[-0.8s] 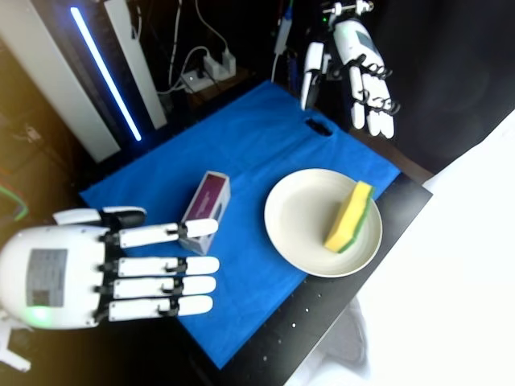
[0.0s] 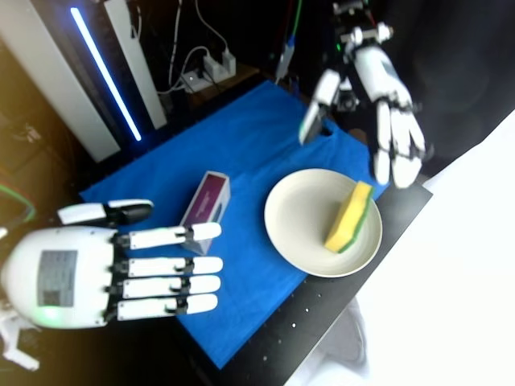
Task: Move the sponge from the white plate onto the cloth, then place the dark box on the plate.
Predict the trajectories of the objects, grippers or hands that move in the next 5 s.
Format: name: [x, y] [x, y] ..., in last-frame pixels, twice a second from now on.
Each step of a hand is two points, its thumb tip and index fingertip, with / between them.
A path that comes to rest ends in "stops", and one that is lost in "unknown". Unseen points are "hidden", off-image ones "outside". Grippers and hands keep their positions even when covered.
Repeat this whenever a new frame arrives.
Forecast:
yellow and green sponge: [350, 217] [351, 218] [351, 218] [356, 225] [360, 229] [360, 229] [369, 231] [355, 231] [351, 230] [346, 230] [343, 230]
left robot hand: [152, 207]/[220, 229] [157, 202]/[226, 223] [162, 197]/[232, 218] [165, 203]/[234, 216] [166, 206]/[233, 216] [167, 203]/[235, 215] [171, 200]/[237, 211] [171, 202]/[237, 211] [171, 202]/[237, 212] stops
right robot hand: [303, 143]/[382, 183] [308, 153]/[373, 192] [313, 163]/[363, 201] [322, 177]/[352, 205] [322, 181]/[357, 212] [319, 185]/[377, 231] [330, 201]/[389, 244] [321, 196]/[378, 240] [322, 199]/[377, 242] [324, 201]/[376, 244] [325, 203]/[375, 245]

